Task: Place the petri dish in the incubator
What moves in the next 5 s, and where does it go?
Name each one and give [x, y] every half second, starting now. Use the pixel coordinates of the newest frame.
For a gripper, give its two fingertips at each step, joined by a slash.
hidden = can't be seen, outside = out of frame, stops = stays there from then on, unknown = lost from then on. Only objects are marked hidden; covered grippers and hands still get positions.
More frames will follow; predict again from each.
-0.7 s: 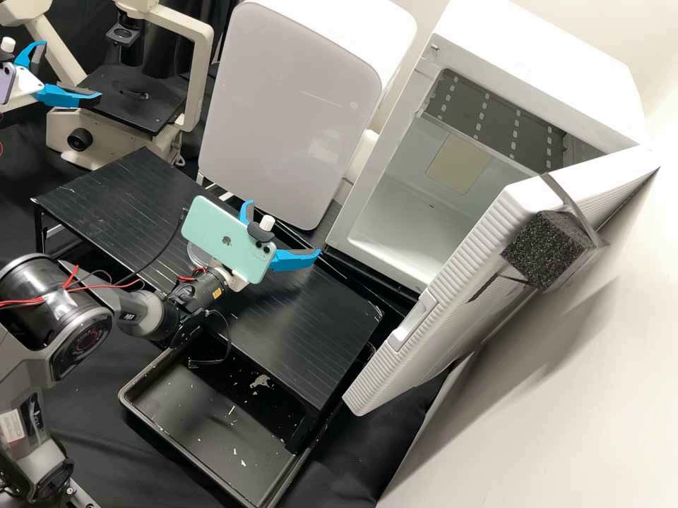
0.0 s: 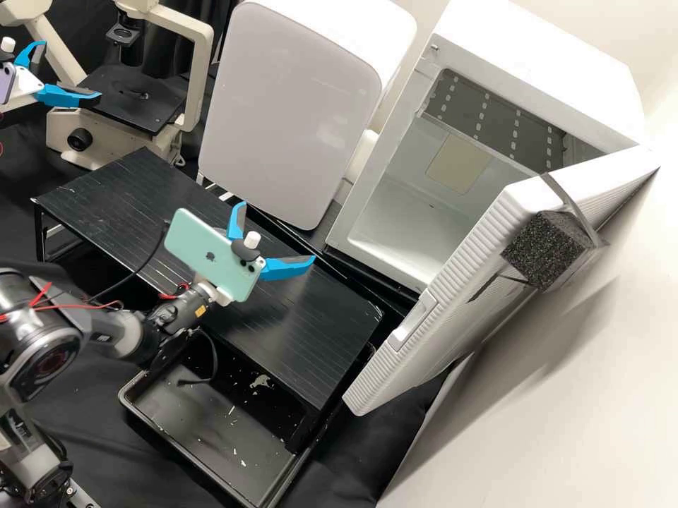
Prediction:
clear petri dish: hidden [215, 251] [215, 251] [215, 251] [215, 251] [215, 250] [217, 249] [233, 254] [284, 256] [354, 253] [410, 250]
robot's right gripper: [314, 261]/[243, 204] [275, 259]/[194, 205] [254, 259]/[169, 213] [257, 271]/[177, 226] [258, 263]/[195, 226] [257, 259]/[193, 224] [257, 259]/[193, 224] [260, 260]/[196, 224] [329, 295]/[275, 240] [416, 294]/[368, 235] [446, 272]/[398, 217]

